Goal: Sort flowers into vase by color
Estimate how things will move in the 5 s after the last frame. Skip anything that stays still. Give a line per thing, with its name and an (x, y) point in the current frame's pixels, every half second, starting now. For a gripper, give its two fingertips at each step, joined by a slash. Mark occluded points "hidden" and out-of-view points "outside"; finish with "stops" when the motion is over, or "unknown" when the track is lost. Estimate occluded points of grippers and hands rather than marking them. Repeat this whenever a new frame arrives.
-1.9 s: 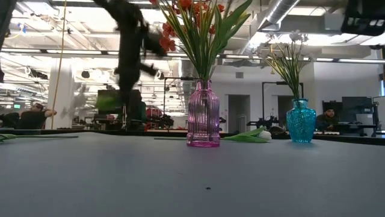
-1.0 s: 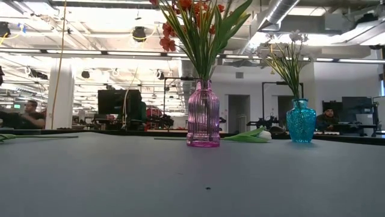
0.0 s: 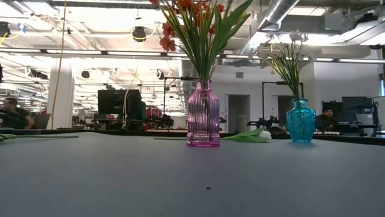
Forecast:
white blossom sprig: hidden hidden hidden hidden hidden hidden hidden (348, 5) (356, 9) (348, 14) (334, 28)
robot's right gripper: outside outside outside outside outside outside outside (335, 13)/(335, 14) (334, 37)/(335, 38) (327, 43)/(328, 43) (314, 60)/(315, 60)

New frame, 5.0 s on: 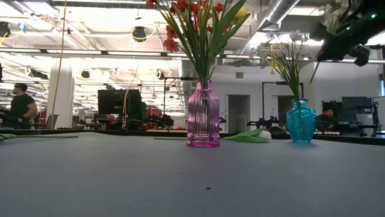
white blossom sprig: (334, 28) (335, 31) (327, 41) (320, 50) (310, 61) (300, 70) stops
robot's left gripper: outside outside outside outside outside outside outside outside outside (87, 60)/(92, 60) (31, 118)/(39, 120)
robot's right gripper: (314, 60)/(315, 60) (313, 64)/(314, 65) (305, 71)/(305, 72) (302, 78)/(303, 79) (297, 87)/(301, 90) (292, 91)/(300, 96) (300, 82)/(308, 86) (301, 69)/(305, 78) (321, 53)/(321, 70) (322, 22)/(314, 46) (335, 24)/(322, 52)

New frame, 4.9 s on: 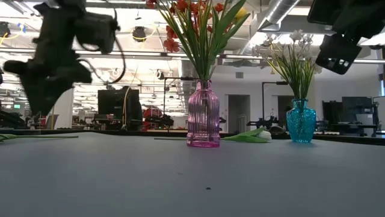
white tulip: (13, 137) (13, 137) (24, 129) hidden hidden hidden hidden hidden hidden hidden (327, 12)
robot's left gripper: (38, 112)/(46, 114) (24, 138)/(33, 140) (35, 140)/(35, 140) (122, 31)/(122, 31) outside outside outside outside outside outside outside
robot's right gripper: (336, 27)/(324, 54) (327, 19)/(314, 49) outside/(310, 19) outside outside outside outside outside outside outside outside

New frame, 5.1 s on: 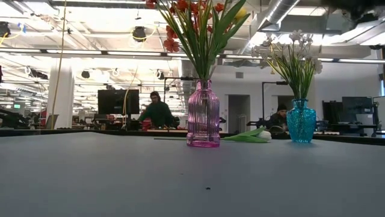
white tulip: (327, 12) (320, 17) (305, 12) (300, 7) (306, 5) (310, 6) (311, 7) (312, 8) (314, 15) (313, 11) (316, 18)
robot's left gripper: outside outside outside outside outside outside outside (167, 16)/(169, 7) (168, 29)/(169, 20) (172, 33)/(173, 24) (171, 35)/(173, 25)
robot's right gripper: outside (311, 29)/(311, 29) (294, 17)/(294, 17) (287, 12)/(287, 12) (296, 6)/(296, 7) (298, 8)/(298, 9) (298, 15)/(298, 16) (299, 15)/(299, 15) (301, 25)/(301, 26) (297, 21)/(298, 22) (298, 28)/(298, 28)

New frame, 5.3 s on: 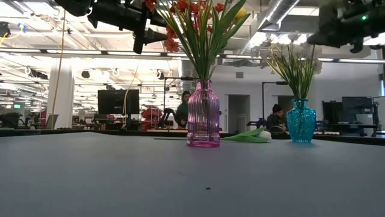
white blossom sprig: (300, 71) (298, 71) (296, 72) (293, 72) (290, 72) (290, 73) (293, 73) stops
white tulip: (319, 24) (323, 35) (320, 41) (318, 48) (316, 56) (313, 64) (314, 69) stops
robot's left gripper: (170, 37)/(173, 27) (170, 37)/(173, 28) (172, 35)/(175, 25) (172, 35)/(175, 25) (172, 36)/(175, 26) (173, 35)/(176, 24) (173, 35)/(176, 25) (158, 76)/(162, 72) (160, 129)/(161, 128) (162, 141)/(161, 142) (157, 142)/(157, 142)
robot's right gripper: (305, 41)/(306, 41) (311, 55)/(311, 55) (308, 62)/(308, 62) (301, 72)/(302, 72) (298, 73)/(301, 74) (297, 81)/(304, 81) (306, 79)/(316, 82) (307, 57)/(314, 70) (314, 37)/(316, 55) (302, 4)/(299, 27) outside/(290, 13)

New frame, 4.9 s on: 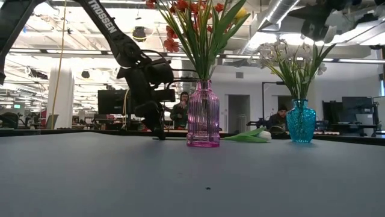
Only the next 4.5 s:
white tulip: (233, 137) (220, 137) (206, 136) (195, 136) (195, 136) (195, 136) (191, 122) (185, 99) hidden hidden
robot's left gripper: (158, 142)/(158, 142) (167, 96)/(167, 96) (164, 41)/(164, 41) (163, 93)/(164, 92) (182, 128)/(183, 128) (177, 142)/(177, 143) (176, 145)/(176, 145) (173, 68)/(173, 68) outside outside
robot's right gripper: outside/(289, 14) outside/(288, 5) outside outside outside outside outside outside outside outside

